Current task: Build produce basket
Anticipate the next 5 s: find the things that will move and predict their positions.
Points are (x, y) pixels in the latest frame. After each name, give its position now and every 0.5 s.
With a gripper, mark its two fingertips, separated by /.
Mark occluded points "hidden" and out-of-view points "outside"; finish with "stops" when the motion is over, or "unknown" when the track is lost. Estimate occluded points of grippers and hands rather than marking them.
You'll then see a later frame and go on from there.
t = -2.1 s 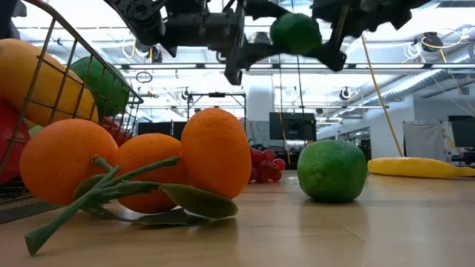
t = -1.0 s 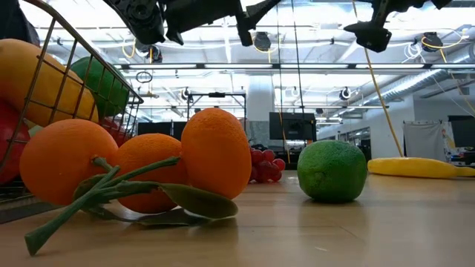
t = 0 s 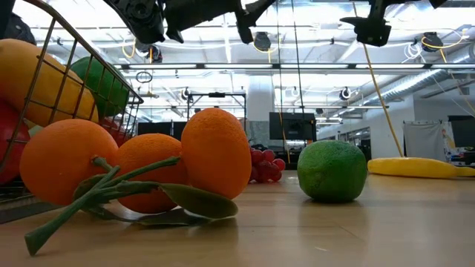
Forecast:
robot's left gripper: outside outside outside outside outside outside outside (13, 41)/outside (104, 34)/outside outside (202, 5)/outside
robot's right gripper: outside/(342, 16) outside/(334, 21) outside/(337, 17) outside/(330, 10) outside/(332, 11) outside/(334, 17) outside/(331, 23) outside/(330, 24) (339, 20)/(347, 58) (354, 59)/(373, 83) (351, 59)/(378, 84)

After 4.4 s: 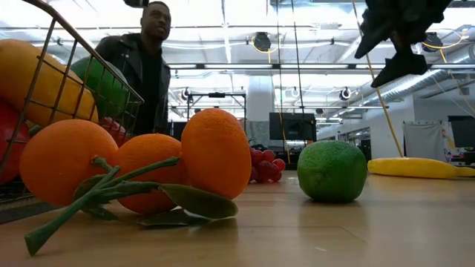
yellow banana: (419, 168) (419, 168) (419, 168) (419, 168) (419, 168) (412, 168) (393, 153) (337, 98) (302, 55) (297, 47) (290, 49)
robot's left gripper: outside (200, 4)/outside outside (202, 9)/outside (199, 17)/outside (197, 20)/outside (196, 21)/outside (193, 27)/(204, 6) (219, 30)/outside (262, 50)/(277, 15) (273, 56)/(285, 19)
robot's right gripper: (358, 54)/(374, 82) (349, 60)/(375, 84) (372, 80)/(404, 98) (407, 120)/(427, 126) (416, 155)/(429, 156) (409, 165)/(417, 166) (394, 152)/(400, 157) (325, 82)/(329, 93) (300, 43)/(301, 55) (299, 30)/(299, 44) (288, 37)/(288, 50)

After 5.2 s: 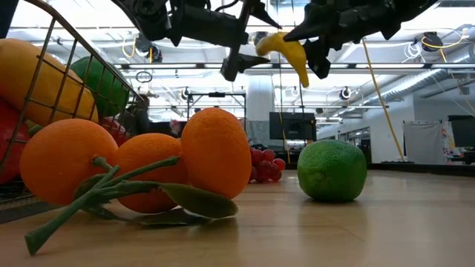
yellow banana: (286, 53) (274, 40) (263, 28) hidden hidden hidden hidden hidden (154, 16) (160, 16) (141, 13)
robot's left gripper: (271, 59)/(282, 27) (272, 53)/(277, 37) (267, 23)/(270, 7) (240, 1)/outside outside outside outside outside outside outside outside
robot's right gripper: (286, 38)/(285, 51) (286, 38)/(285, 52) outside/(294, 33) outside/(305, 10) outside/(303, 16) outside/(304, 19) outside/(304, 19) outside/(304, 18) outside/(303, 24) outside/(303, 28) (297, 7)/(303, 35)

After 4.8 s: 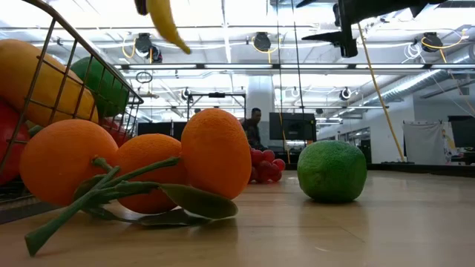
yellow banana: (165, 16) (105, 9) (46, 1) (39, 7) (35, 16) (41, 40) (46, 47) stops
smooth green fruit: (98, 87) (84, 89) (70, 90) stops
robot's left gripper: outside (135, 10)/outside outside outside (55, 32)/(59, 12) (93, 27)/outside outside outside outside outside outside
robot's right gripper: (297, 8)/(303, 36) outside/(303, 30) outside/(303, 29) outside/(303, 29) outside/(302, 30) outside/(302, 30) outside/(303, 30) outside/(303, 30) outside/(302, 29) outside/(299, 13) outside/(317, 3)

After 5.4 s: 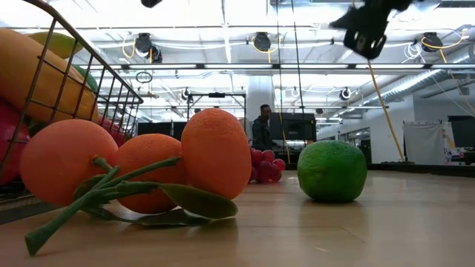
green lime: (332, 171) (332, 171) (332, 171) (332, 171) (332, 171) (323, 134) hidden hidden hidden hidden hidden
robot's right gripper: outside/(336, 16) (334, 6)/(303, 63) (361, 56)/(298, 91) (378, 125)/(307, 139) (370, 149)/(303, 157) (345, 128)/(310, 140) outside outside outside outside outside

